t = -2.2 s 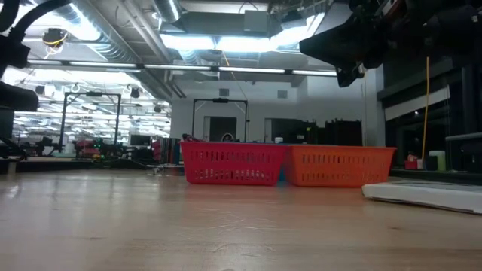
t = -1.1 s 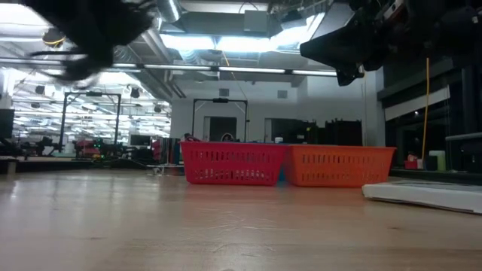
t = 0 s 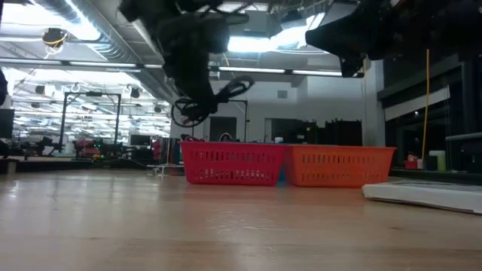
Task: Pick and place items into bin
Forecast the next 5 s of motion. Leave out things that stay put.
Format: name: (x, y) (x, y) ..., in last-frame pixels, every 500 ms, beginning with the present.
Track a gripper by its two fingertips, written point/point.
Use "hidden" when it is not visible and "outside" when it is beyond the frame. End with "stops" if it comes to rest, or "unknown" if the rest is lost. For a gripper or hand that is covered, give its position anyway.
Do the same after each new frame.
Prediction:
black coiled cable: (211, 102) (220, 118) (222, 126) (225, 151) (226, 166) stops
robot's left gripper: (215, 111)/(215, 110) (220, 128)/(220, 127) (222, 135)/(223, 134) (222, 135)/(223, 133) (233, 108)/(232, 106) (274, 68)/(274, 68) (312, 37)/(312, 37) (331, 77)/(331, 77) (357, 124)/(357, 124) (355, 134)/(354, 136) (357, 128)/(354, 141)
robot's right gripper: (307, 44)/(307, 44) (305, 54)/(305, 55) (307, 63)/(306, 63) (307, 63)/(306, 63) (308, 67)/(307, 68) (326, 64)/(326, 64) (396, 94)/(396, 94) (480, 129)/(480, 129) outside outside outside

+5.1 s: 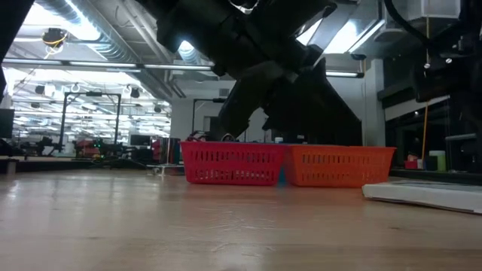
flat white box: (431, 196) (427, 193) (424, 191) (422, 189) (420, 189) (419, 189) (418, 188) (418, 185) (420, 181) (424, 167) (399, 129)
robot's left gripper: (357, 127)/(355, 141) (358, 126)/(355, 141) (336, 147)/(323, 168) (340, 167)/(325, 192) (360, 155)/(348, 182) (359, 158)/(345, 185) (369, 169)/(355, 197) (373, 167)/(361, 191) (370, 171)/(367, 178) (361, 164)/(361, 166) (379, 113)/(379, 114)
robot's right gripper: outside outside outside outside outside outside outside outside outside (456, 161)/(456, 161) (417, 96)/(417, 96)

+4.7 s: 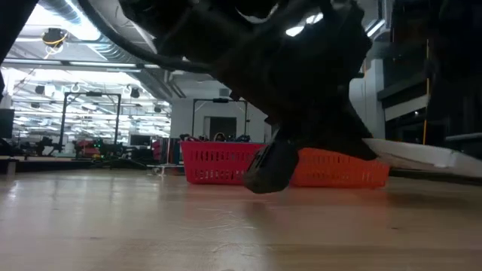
flat white box: (426, 158) (381, 110) (332, 93) (300, 103) (288, 118) (266, 130) (256, 135) hidden hidden hidden hidden
robot's left gripper: (375, 153)/(374, 154) (366, 71)/(366, 73) (303, 81)/(302, 82) (282, 94)/(281, 95) (275, 105)/(275, 105) (250, 123)/(250, 124) (243, 127)/(243, 128) (244, 128)/(244, 130) (250, 117)/(250, 119) (234, 81)/(234, 81) (219, 69)/(219, 69)
robot's right gripper: (437, 131)/(437, 131) (416, 88)/(416, 88) (397, 65)/(397, 65) (397, 64)/(397, 64) (399, 68)/(399, 68) (401, 71)/(401, 71) (409, 78)/(409, 78) (409, 77)/(409, 77) (401, 79)/(401, 79) (379, 68)/(379, 68) (371, 87)/(371, 87)

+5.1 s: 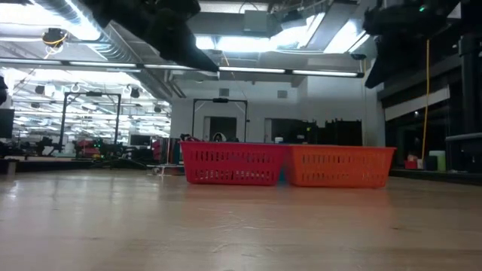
robot's left gripper: (217, 70)/(217, 70) (218, 71)/(218, 71) (218, 70)/(218, 70) (210, 79)/(210, 79) (200, 94)/(200, 94) (197, 97)/(197, 97) (196, 97)/(196, 97) (193, 99)/(193, 99) (191, 101)/(191, 101) (185, 106)/(185, 106) (184, 107)/(184, 107)
robot's right gripper: (369, 90)/(369, 90) (359, 105)/(359, 105) (355, 105)/(355, 105) (362, 125)/(362, 125) (356, 140)/(369, 139) (352, 159)/(372, 157) (359, 165)/(378, 162) (348, 164)/(367, 163) (349, 179)/(369, 180) (351, 179)/(370, 180) (355, 178)/(372, 177)

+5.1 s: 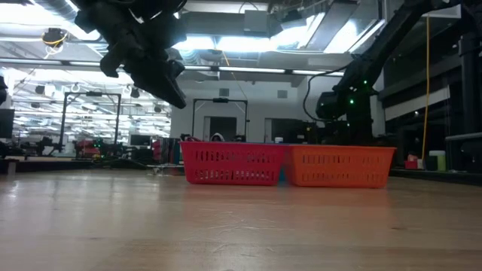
small yellow-green box: hidden hidden hidden hidden (354, 135) (341, 88) (336, 83) (342, 72) (347, 100) (352, 127) hidden
robot's left gripper: (184, 107)/(184, 107) (184, 107)/(184, 107) (184, 107)/(184, 107) (186, 106)/(185, 106) (188, 104)/(187, 104) (188, 104)/(188, 104) (206, 84)/(206, 84) (218, 60)/(218, 60) (220, 53)/(220, 52) stops
robot's right gripper: (355, 178)/(372, 176) (348, 177)/(362, 174) (346, 176)/(360, 174) (357, 177)/(366, 176) (348, 143)/(355, 143) (332, 91)/(339, 93) (330, 87)/(333, 91) (340, 67)/(339, 74) (357, 95)/(355, 100) (356, 135)/(355, 135) (343, 155)/(343, 154)

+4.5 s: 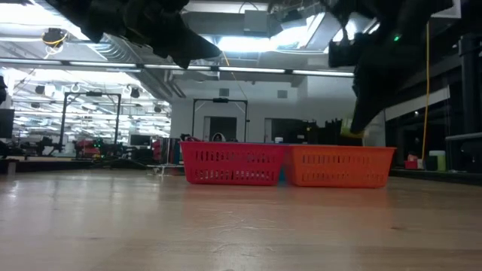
robot's left gripper: (220, 53)/(220, 53) (220, 53)/(219, 53) (219, 54)/(219, 54) (221, 56)/(221, 56) (217, 36)/(217, 36) (179, 52)/(179, 52) (151, 45)/(151, 45) (141, 50)/(141, 50) (139, 55)/(139, 55) (140, 64)/(140, 63) (140, 64)/(140, 64)
robot's right gripper: (356, 135)/(355, 135) (343, 155)/(343, 154) (341, 163)/(341, 161) (342, 145)/(341, 145) (336, 81)/(336, 81) (344, 75)/(344, 75) (346, 63)/(346, 63) (347, 60)/(347, 60) (367, 49)/(367, 49) (379, 50)/(379, 50) (390, 39)/(390, 39)

